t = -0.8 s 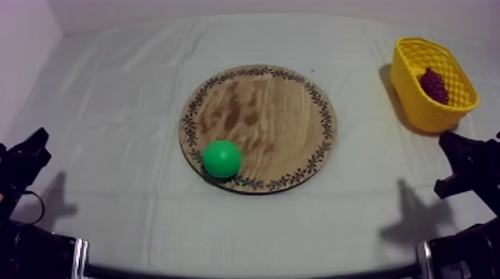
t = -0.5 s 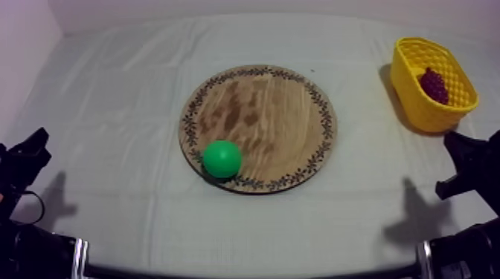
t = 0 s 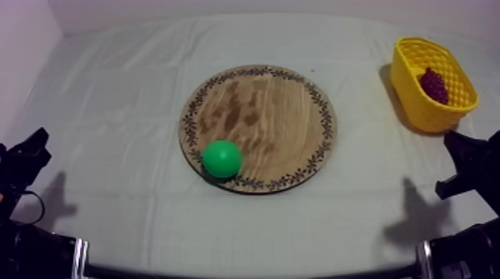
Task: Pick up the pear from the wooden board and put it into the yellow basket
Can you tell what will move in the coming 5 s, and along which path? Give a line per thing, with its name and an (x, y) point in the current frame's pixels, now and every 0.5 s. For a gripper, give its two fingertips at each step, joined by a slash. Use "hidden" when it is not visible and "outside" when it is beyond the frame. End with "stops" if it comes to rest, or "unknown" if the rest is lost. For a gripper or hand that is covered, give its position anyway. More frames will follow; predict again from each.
robot's right gripper: (450, 139)/(451, 138) (452, 136)/(453, 136) (460, 87)/(461, 86) (401, 16)/(402, 16) (304, 29)/(305, 28) (240, 55)/(241, 55) (232, 113)/(232, 112) (186, 133)/(246, 106) (192, 138)/(252, 112) (199, 152)/(251, 127) (207, 162)/(248, 140)

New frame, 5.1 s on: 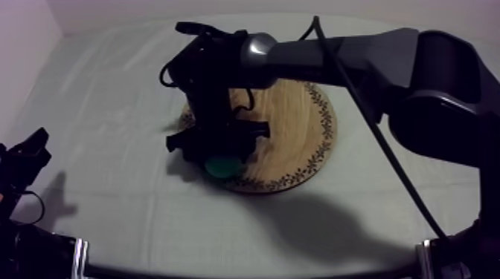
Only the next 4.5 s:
green pear: (223, 159) (243, 123) (316, 41) (387, 26) (431, 40) (426, 70) (423, 92) (424, 98) stops
robot's right gripper: (210, 161)/(246, 143) (221, 128)/(256, 111) (302, 37)/(336, 24) (380, 12)/(410, 2) (414, 44)/(443, 39) (421, 61)/(450, 61) (414, 55)/(455, 57) (436, 61)/(474, 63) (441, 110)/(474, 103) (453, 136)/(461, 134)

